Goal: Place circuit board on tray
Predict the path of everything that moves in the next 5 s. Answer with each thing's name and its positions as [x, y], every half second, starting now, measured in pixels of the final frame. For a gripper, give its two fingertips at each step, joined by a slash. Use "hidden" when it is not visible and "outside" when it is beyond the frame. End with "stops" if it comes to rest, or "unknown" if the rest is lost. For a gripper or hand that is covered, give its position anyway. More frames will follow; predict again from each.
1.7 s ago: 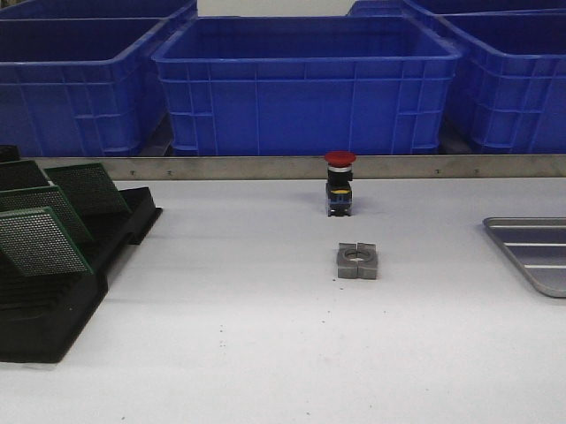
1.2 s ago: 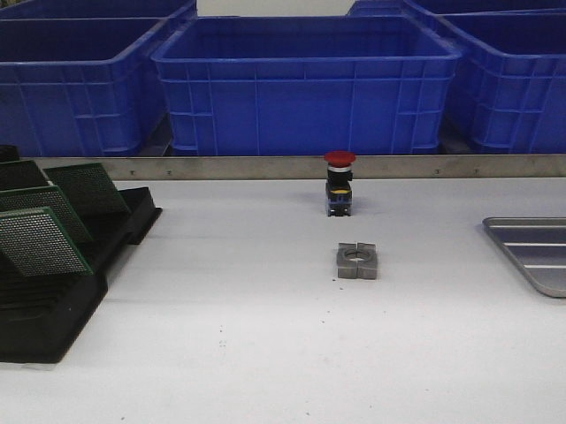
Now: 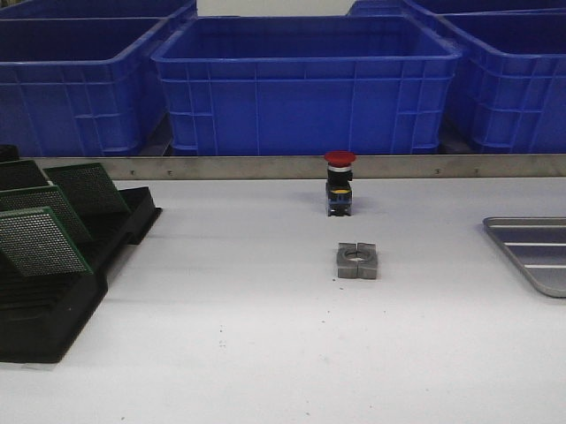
green perforated circuit board: hidden hidden hidden hidden hidden [7, 247] [153, 264] [275, 278] [294, 280] stops
robot's left gripper: outside outside outside outside outside outside [152, 249]/[152, 249] [320, 313]/[320, 313] [330, 299]/[330, 299] stops
robot's right gripper: outside outside outside outside outside outside outside outside outside outside [564, 188]/outside

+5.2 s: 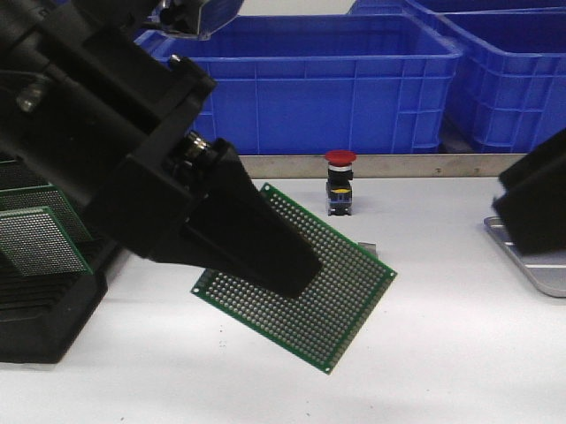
green perforated circuit board: [294, 279] [294, 279] [294, 280] [302, 283] [393, 284] [520, 219] [556, 218] [558, 248] [557, 254] stops
robot's left gripper: [330, 297]/[330, 298] [331, 297]/[331, 297] [331, 297]/[331, 297] [325, 291]/[343, 321] [322, 287]/[349, 329] [324, 287]/[350, 330] [324, 287]/[350, 330] [321, 286]/[346, 328] [125, 155]/[99, 202] outside outside
robot's right gripper: [484, 229]/[499, 214] [353, 267]/[365, 242] [303, 301]/[309, 290] [304, 299]/[304, 299] [384, 298]/[384, 298] [549, 231]/[549, 231] outside outside outside outside outside

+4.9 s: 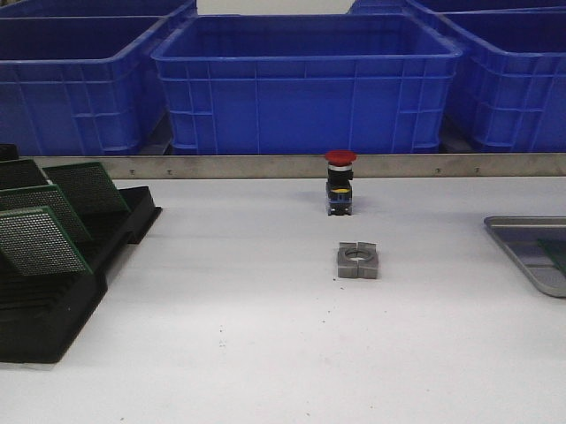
green perforated circuit board: hidden hidden hidden hidden [4, 276] [111, 243] [219, 210] [300, 199] [363, 203] [427, 207] hidden
robot's left gripper: outside outside outside outside outside [179, 176]/[179, 176] [280, 207]/[280, 207] [286, 206]/[286, 206] [282, 200]/[292, 214] [279, 195]/[295, 216] [279, 195]/[295, 216]
robot's right gripper: outside outside outside outside outside [421, 253]/[444, 246] [311, 283]/[317, 261] [267, 215]/[271, 214] [268, 214]/[268, 214] [380, 242]/[380, 243] outside

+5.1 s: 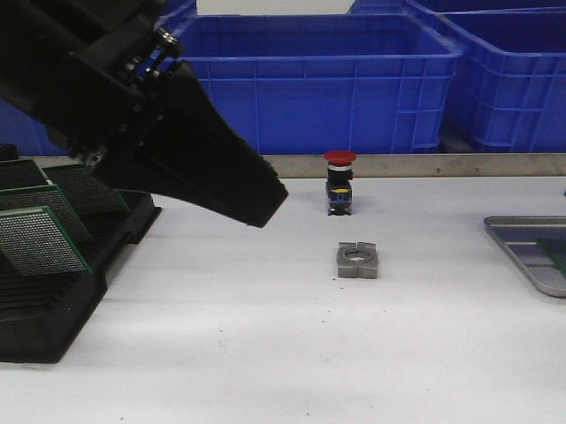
robot's left gripper: [279, 195]/[295, 216] [279, 195]/[295, 216] [275, 195]/[281, 202] [155, 69]/[155, 69] outside outside outside outside outside outside outside

